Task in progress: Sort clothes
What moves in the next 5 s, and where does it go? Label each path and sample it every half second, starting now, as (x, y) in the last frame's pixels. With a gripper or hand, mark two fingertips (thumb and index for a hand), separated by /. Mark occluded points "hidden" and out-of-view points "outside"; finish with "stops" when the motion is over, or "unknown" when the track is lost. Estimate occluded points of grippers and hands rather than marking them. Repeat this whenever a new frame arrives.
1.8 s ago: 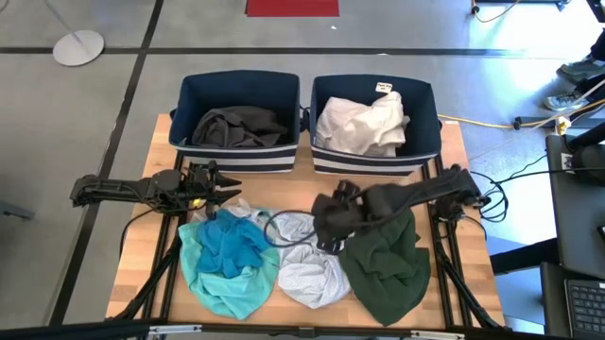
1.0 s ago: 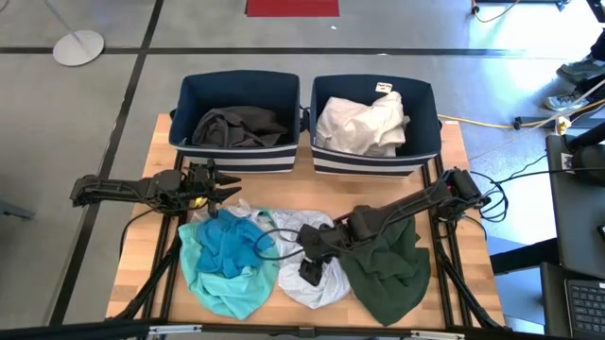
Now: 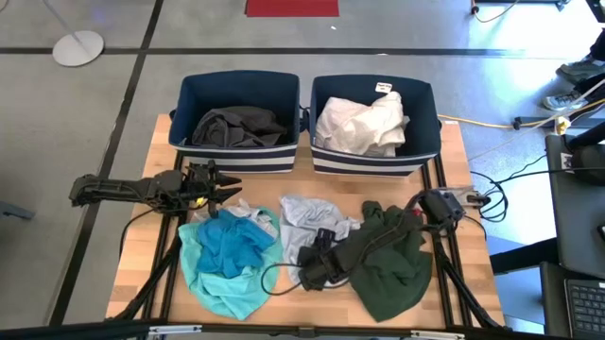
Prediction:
pale blue shirt: (315, 240) (320, 223) (322, 216) (314, 211) (294, 188) (285, 141) (279, 116) (278, 123) (277, 135) stops
dark green garment: (389, 260) (388, 254) (389, 251) (385, 248) (377, 248) stops
human hand: outside outside outside outside outside outside (281, 331)/(287, 328) (271, 331)/(277, 325) (267, 331)/(274, 324) outside outside
robot's right gripper: (310, 263)/(314, 247) (312, 243)/(313, 239) (312, 233)/(312, 231) (302, 204)/(303, 202) (291, 154)/(292, 152) (280, 68)/(282, 66) (286, 9)/(287, 7) (250, 84)/(252, 81) (252, 102)/(258, 94) (286, 122)/(294, 106) (311, 154)/(318, 137)

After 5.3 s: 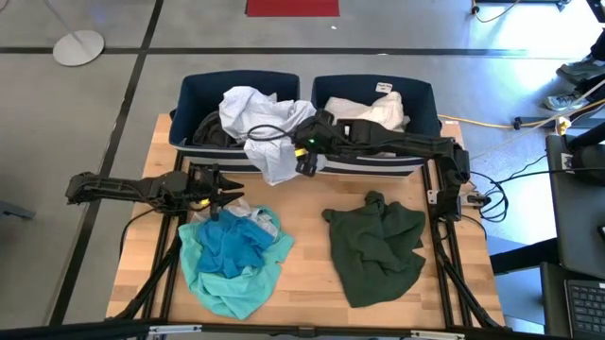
pale blue shirt: (274, 133) (273, 131) (263, 125) (253, 119) stops
robot's right gripper: (296, 149)/(303, 132) (297, 142)/(300, 134) (288, 112)/(289, 110) (255, 75)/(257, 73) (254, 94)/(260, 88) (256, 114)/(264, 100) (258, 122)/(265, 113) (258, 120)/(264, 110) (299, 201)/(303, 188) (348, 250)/(354, 238) (356, 249)/(363, 239)

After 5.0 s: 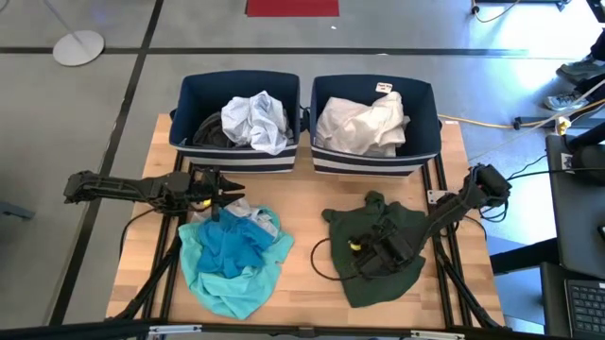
dark green garment: (375, 248) (375, 248) (375, 248) (375, 247) (373, 240) (368, 240) (345, 240) (316, 225) (287, 169) (271, 126) (262, 104)
robot's right gripper: (356, 249)/(363, 239) (352, 251)/(359, 241) (347, 248)/(356, 237) (351, 256)/(362, 243) (355, 245)/(359, 239) (349, 245)/(349, 244) (330, 244)/(330, 243) (310, 222)/(310, 221) (291, 158)/(292, 157) (279, 71)/(280, 70) (260, 88)/(261, 86)

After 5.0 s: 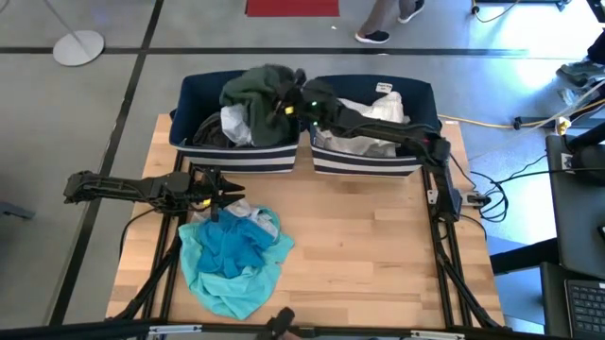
bright blue garment: (232, 244) (232, 244) (232, 244) (232, 244) (232, 244) (232, 244) (232, 244) (233, 242) (242, 230) (248, 225) (251, 223)
turquoise shirt: (233, 264) (233, 264) (233, 264) (233, 264) (233, 264) (233, 264) (233, 264) (233, 263) (245, 252) (257, 258) (260, 259)
light gray garment: (240, 219) (240, 219) (240, 219) (240, 219) (240, 219) (240, 219) (240, 219) (241, 216) (255, 201) (264, 201) (266, 200)
robot's right gripper: (260, 88)/(261, 86) (260, 100)/(267, 90) (279, 144)/(286, 127) (293, 237)/(295, 220) (292, 236)/(294, 220) (274, 241)/(276, 222) (246, 242)/(247, 225) (250, 228)/(250, 225) (254, 212)/(254, 210) (256, 204)/(257, 202) (260, 195)/(261, 192)

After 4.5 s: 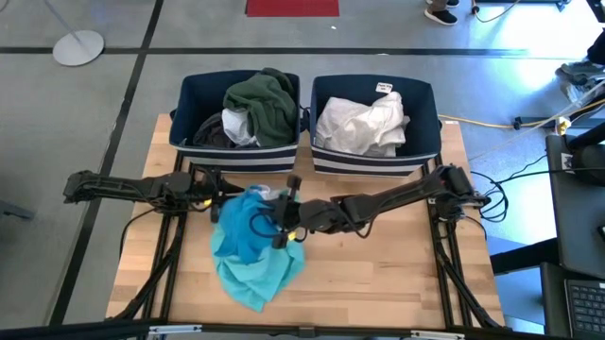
bright blue garment: (248, 225) (251, 223) (255, 222) (259, 220) (265, 218) (270, 215) (267, 213) (264, 211) (266, 177) (281, 121) (251, 103)
turquoise shirt: (257, 258) (260, 259) (263, 260) (266, 260) (268, 259) (270, 258) (269, 256) (268, 255) (271, 242) (286, 234) (286, 234)
light gray garment: (264, 201) (266, 200) (268, 198) (272, 197) (277, 196) (281, 195) (280, 193) (278, 191) (279, 185) (285, 187) (285, 187)
robot's left gripper: (245, 191)/(245, 198) (245, 201)/(244, 207) (240, 217)/(237, 223) (238, 223)/(234, 229) (244, 199)/(243, 205) (240, 212)/(237, 218) (240, 213)/(236, 219) (242, 215)/(240, 219) (245, 214)/(244, 214) stops
robot's right gripper: (256, 204)/(257, 202) (260, 195)/(261, 192) (264, 197)/(265, 194) (267, 198)/(267, 195) (282, 195)/(282, 192) (281, 195)/(282, 192) (281, 195)/(282, 192) (275, 190)/(276, 187) (273, 152)/(275, 148) (283, 85)/(286, 82) (261, 71)/(263, 68)

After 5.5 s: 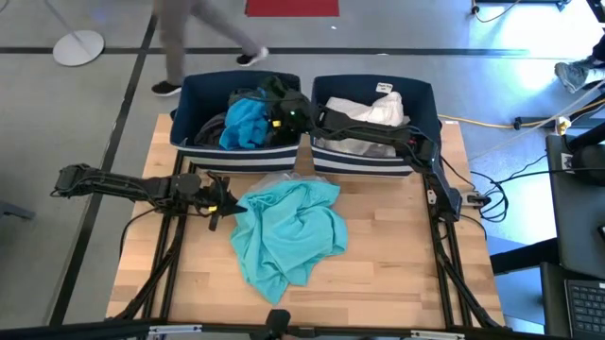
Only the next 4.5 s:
robot's left gripper: (248, 209)/(248, 210) (248, 209)/(247, 211) (247, 210)/(247, 212) (247, 208)/(246, 215) (244, 207)/(244, 215) (237, 206)/(238, 212) (239, 217)/(241, 224) (254, 220)/(255, 227) (265, 222)/(266, 230) (265, 224)/(265, 231)
robot's right gripper: (264, 116)/(265, 114) (260, 116)/(264, 110) (255, 126)/(263, 108) (286, 229)/(286, 209) (305, 238)/(306, 221) (307, 237)/(307, 221) (288, 242)/(288, 226) (272, 240)/(274, 224) (261, 235)/(263, 220) (262, 226)/(262, 225)

